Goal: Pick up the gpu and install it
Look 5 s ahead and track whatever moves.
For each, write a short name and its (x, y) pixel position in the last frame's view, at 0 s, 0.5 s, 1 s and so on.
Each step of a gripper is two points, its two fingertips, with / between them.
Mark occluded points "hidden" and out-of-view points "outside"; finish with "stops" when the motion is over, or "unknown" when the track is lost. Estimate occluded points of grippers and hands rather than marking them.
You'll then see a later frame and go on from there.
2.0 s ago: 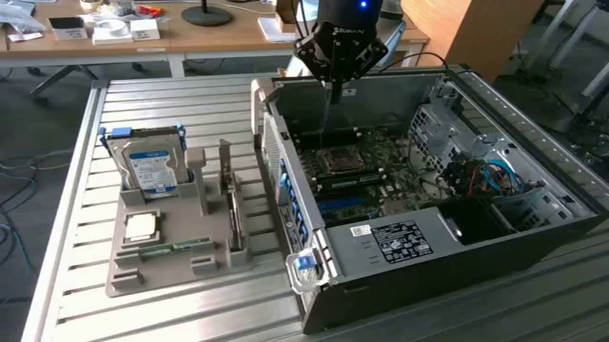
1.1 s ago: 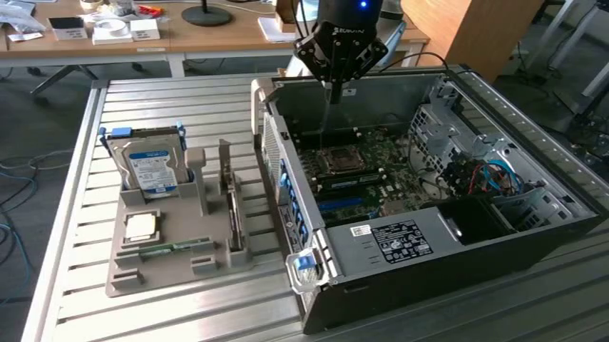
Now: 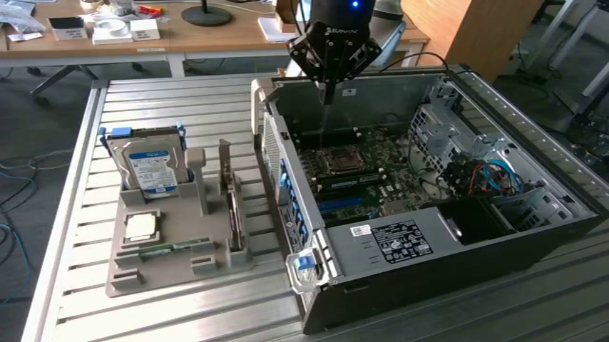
gripper: (326, 96)/(326, 96) (318, 97)/(317, 97) (309, 98)/(308, 98) (298, 99)/(297, 99) (287, 100)/(286, 101) (275, 102)/(275, 102) (263, 103)/(262, 103) (250, 105)/(250, 105) (241, 106)/(241, 106) (238, 106)/(238, 106) (234, 107)/(234, 107)

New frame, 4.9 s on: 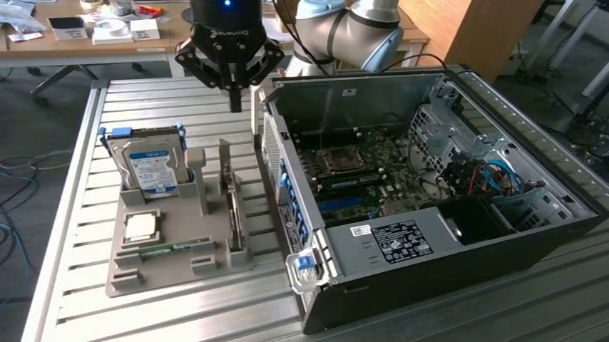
gripper: (235, 107)/(235, 107) (230, 108)/(230, 108) (229, 110)/(229, 111) (229, 114)/(229, 115) (229, 119)/(229, 119) (230, 124)/(229, 124) (229, 130)/(229, 130) (229, 134)/(228, 134) (229, 138)/(229, 138) (230, 140)/(229, 140) (230, 144)/(230, 145)

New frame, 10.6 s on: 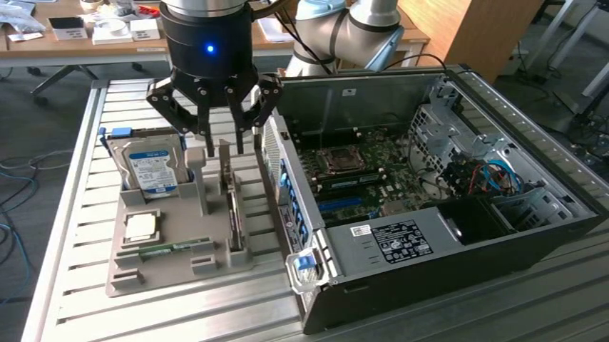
gripper: (239, 149)/(213, 152) (239, 149)/(213, 152) (239, 154)/(214, 157) (240, 156)/(214, 159) (240, 157)/(214, 159) (240, 158)/(215, 161) (240, 162)/(215, 165) (240, 166)/(216, 169) (241, 170)/(217, 173) (241, 173)/(217, 176) (241, 176)/(218, 179)

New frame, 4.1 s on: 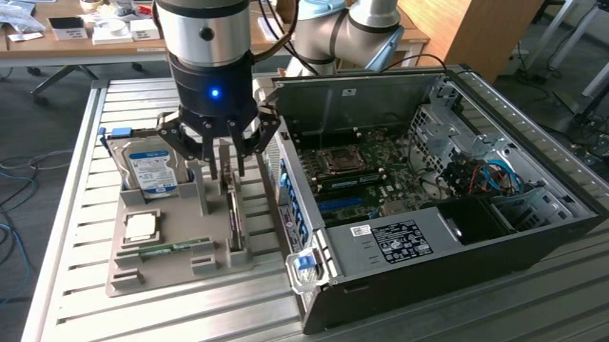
gripper: (241, 171)/(217, 174) (241, 174)/(217, 177) (241, 177)/(218, 180) (241, 180)/(218, 182) (242, 182)/(218, 184) (242, 183)/(219, 186) (242, 183)/(219, 186) (242, 186)/(219, 189) (242, 189)/(220, 192) stops

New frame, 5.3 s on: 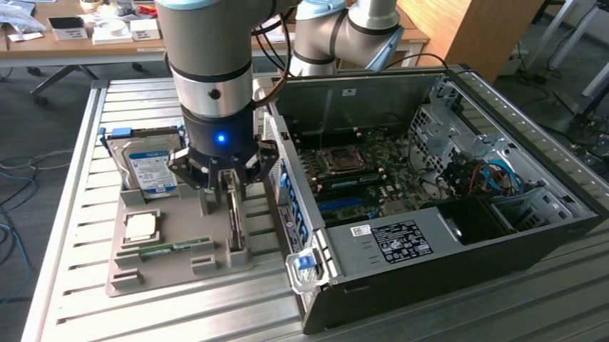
gripper: (243, 195)/(221, 197) (244, 196)/(222, 199) (244, 199)/(223, 202) (245, 200)/(223, 203) (245, 203)/(224, 206) stops

